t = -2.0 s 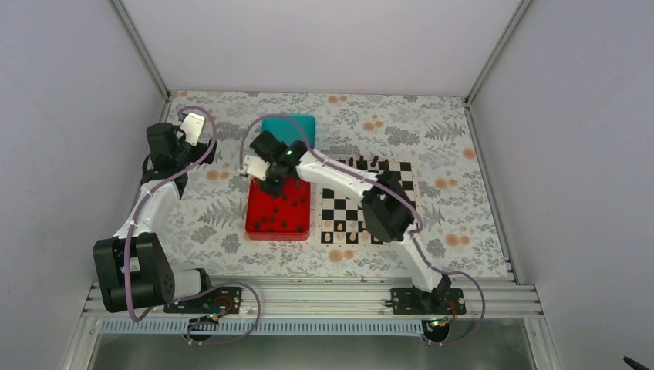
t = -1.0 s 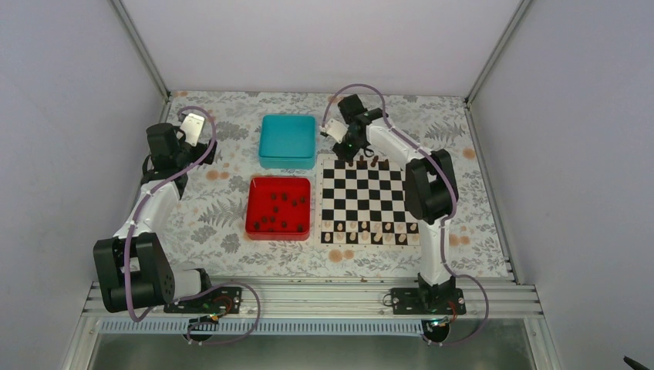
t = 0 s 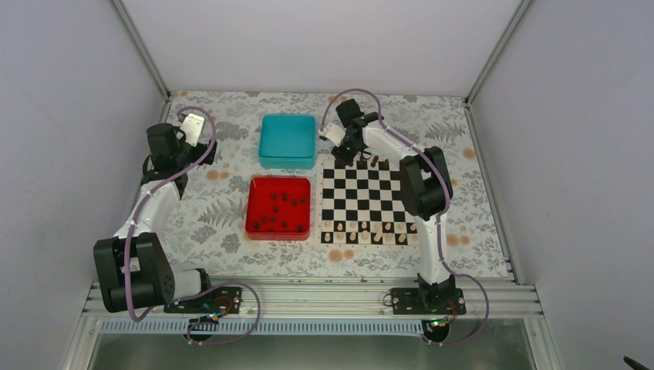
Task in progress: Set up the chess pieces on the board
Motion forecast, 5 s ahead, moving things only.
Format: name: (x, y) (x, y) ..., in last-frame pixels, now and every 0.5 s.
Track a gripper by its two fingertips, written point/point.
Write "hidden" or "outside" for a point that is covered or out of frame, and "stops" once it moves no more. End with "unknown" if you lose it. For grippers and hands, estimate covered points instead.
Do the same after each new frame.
robot's right gripper: (338, 158)/(339, 157) (339, 160)/(340, 158) (339, 161)/(340, 159) (338, 162)/(343, 155) (289, 171)/(292, 160) (284, 195)/(286, 184) (285, 200)/(287, 189) (285, 199)/(285, 194) (283, 191)/(284, 187) (315, 145)/(317, 142) (331, 157)/(332, 155)

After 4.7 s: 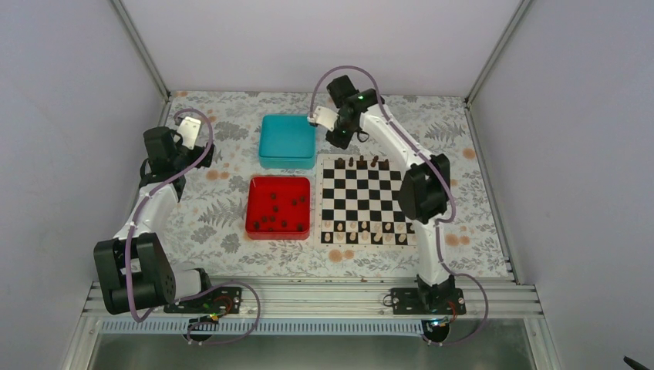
robot's right gripper: (332, 143)/(333, 140) (329, 163)/(331, 160) (329, 164)/(330, 161) (328, 164)/(329, 161) (327, 165)/(330, 158) (309, 154)/(313, 142) (271, 199)/(271, 187) (260, 228)/(258, 216) stops

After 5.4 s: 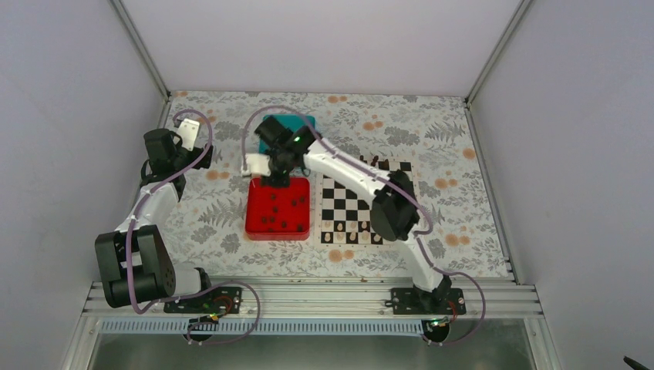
red tray: (278, 207) (278, 207) (278, 207) (278, 207) (278, 207) (278, 207) (278, 207) (278, 207) (278, 207) (268, 212) (257, 217)
dark chess rook: (273, 196) (273, 196) (273, 196) (273, 196) (273, 196) (273, 196) (273, 196) (273, 196) (273, 196) (261, 202) (248, 207)
robot's left gripper: (180, 134)/(210, 144) (180, 134)/(211, 144) (181, 134)/(211, 144) (181, 134)/(211, 144) (181, 134)/(211, 144) (181, 134)/(212, 144) (186, 137)/(215, 147) (200, 141)/(220, 151) (221, 162)/(221, 162) (234, 176)/(234, 176) (226, 188)/(226, 188)
robot's right gripper: (265, 183)/(265, 180) (357, 130)/(358, 127) (392, 152)/(394, 150) (399, 162)/(400, 160) (397, 165)/(398, 164) (395, 167)/(402, 161) (366, 148)/(373, 138) (317, 182)/(318, 181) (314, 193)/(314, 192) (291, 191)/(291, 190) (284, 197)/(284, 196)

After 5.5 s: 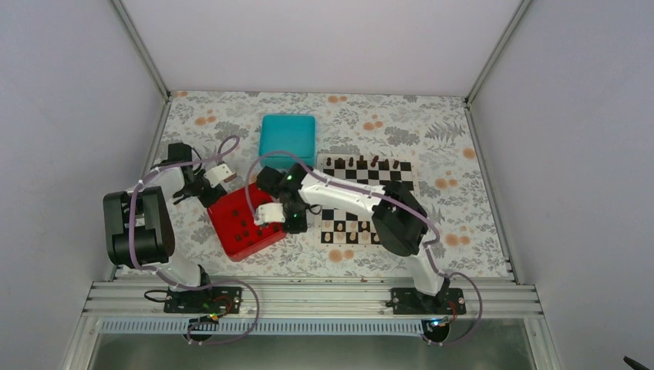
red tray: (246, 222) (244, 216) (247, 205) (251, 201) (257, 203) (262, 204) (266, 204) stops
dark chess rook: (236, 213) (234, 209) (242, 194) (245, 190) (246, 194) (253, 196) (261, 192) (267, 189) stops
robot's left gripper: (226, 193)/(226, 193) (225, 194)/(225, 194) (221, 194)/(221, 194) (220, 205)/(220, 205) (224, 215)/(224, 215) (239, 227)/(239, 227) (255, 240)/(255, 240) (262, 240)/(262, 240) (245, 195)/(250, 216) (203, 147)/(226, 171) (188, 136)/(216, 153)
robot's right gripper: (292, 231)/(292, 230) (281, 237)/(281, 236) (282, 208)/(282, 207) (287, 191)/(287, 190) (278, 177)/(278, 176) (273, 172)/(273, 171) (268, 170)/(269, 169) (268, 169)/(268, 168) (267, 156)/(271, 145) (267, 184)/(270, 169) (262, 192)/(264, 177)

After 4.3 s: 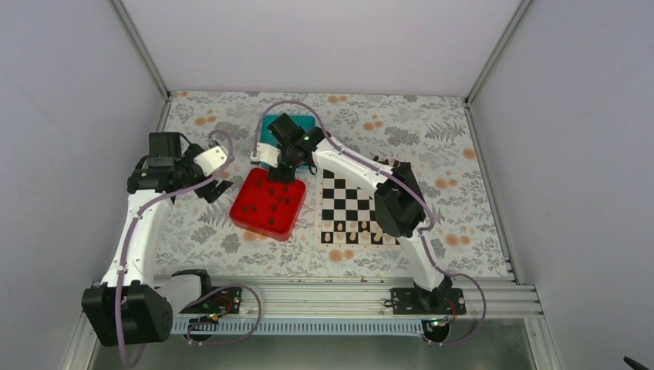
robot's left gripper: (212, 157)/(232, 183) (189, 138)/(216, 156) (187, 137)/(216, 153) (188, 139)/(216, 155) (189, 143)/(217, 158) stops
robot's right gripper: (269, 181)/(272, 167) (263, 188)/(266, 172) (259, 191)/(261, 175) (258, 188)/(261, 172) (259, 189)/(262, 173) (258, 182)/(259, 176) (258, 181)/(259, 177) (260, 186)/(262, 175) (258, 183)/(260, 170) (258, 184)/(260, 173) (260, 182)/(261, 177)

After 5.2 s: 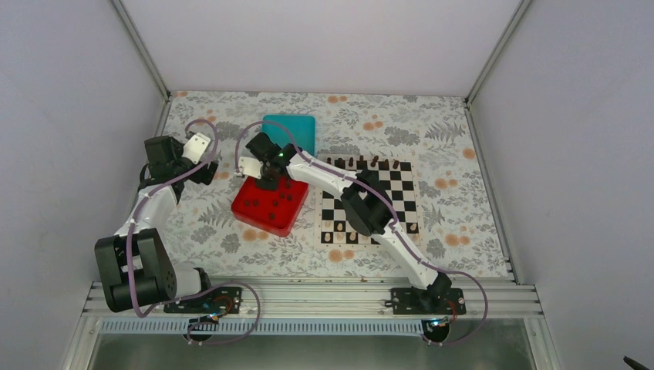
robot's right gripper: (260, 181)/(261, 179) (262, 173)/(263, 170) (356, 115)/(358, 113) (403, 152)/(405, 151) (407, 156)/(410, 155) (407, 159)/(409, 158) (405, 163)/(408, 162) (405, 164)/(408, 162) (407, 155)/(414, 152) (354, 122)/(362, 112) (284, 177)/(287, 165)

